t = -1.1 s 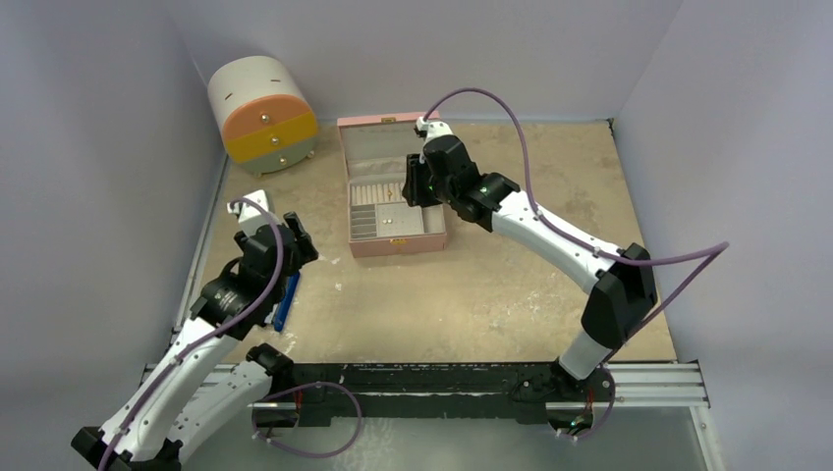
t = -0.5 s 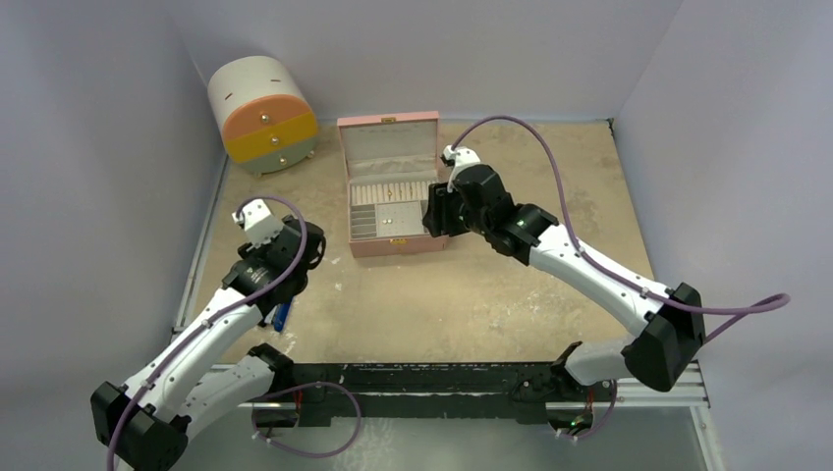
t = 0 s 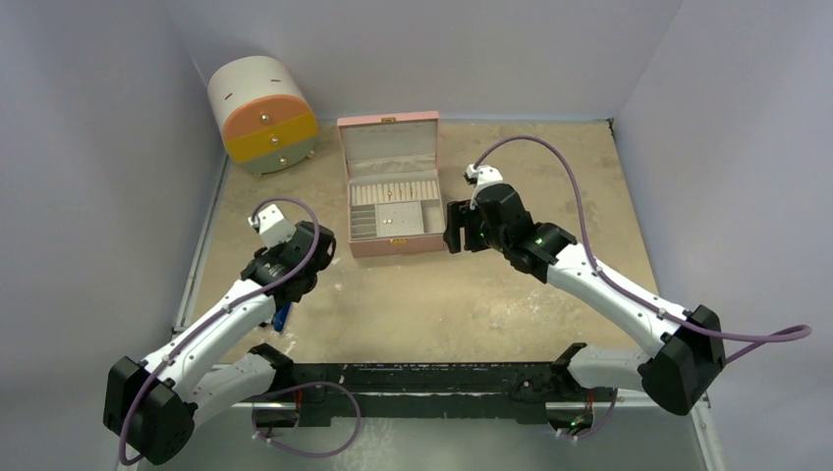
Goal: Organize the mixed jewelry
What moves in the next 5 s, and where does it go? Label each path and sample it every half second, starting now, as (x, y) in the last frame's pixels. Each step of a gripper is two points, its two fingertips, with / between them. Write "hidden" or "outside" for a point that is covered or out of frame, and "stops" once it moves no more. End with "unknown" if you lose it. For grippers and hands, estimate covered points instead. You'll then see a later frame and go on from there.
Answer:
pink jewelry box: (393, 185) (393, 185) (393, 185) (393, 185) (393, 185) (394, 200) (396, 210) stops
robot's left gripper: (289, 267)/(313, 251) (294, 250)/(319, 236) (292, 239)/(318, 227) (290, 241)/(317, 230) (289, 242)/(317, 232) (290, 242)/(318, 233) (293, 230)/(322, 223) (340, 213)/(344, 213) (369, 213)/(370, 213) (380, 219)/(381, 219) (382, 224)/(383, 224)
robot's right gripper: (445, 235)/(472, 229) (476, 202)/(501, 202) (470, 150)/(487, 155) (451, 130)/(452, 131) (431, 128)/(431, 128) (424, 143)/(424, 143) (424, 152)/(424, 152) (410, 180)/(410, 180) (417, 204)/(417, 204) (408, 216)/(408, 216) (409, 225)/(409, 225)

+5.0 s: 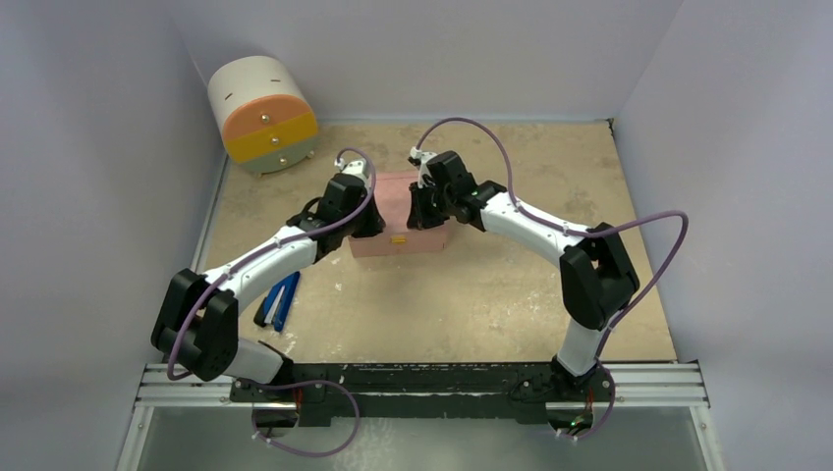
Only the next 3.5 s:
robot's left gripper: (382, 224)/(383, 224) (382, 224)/(383, 224) (381, 225)/(383, 224) (381, 224)/(383, 224) (369, 225)/(375, 224) (336, 183)/(367, 183) (311, 198)/(344, 194) (303, 213)/(334, 208)
robot's right gripper: (409, 225)/(409, 225) (403, 218)/(403, 218) (401, 230)/(401, 230) (401, 229)/(401, 229) (407, 234)/(413, 233) (447, 197)/(478, 194) (501, 210)/(538, 213) (515, 233)/(551, 241)

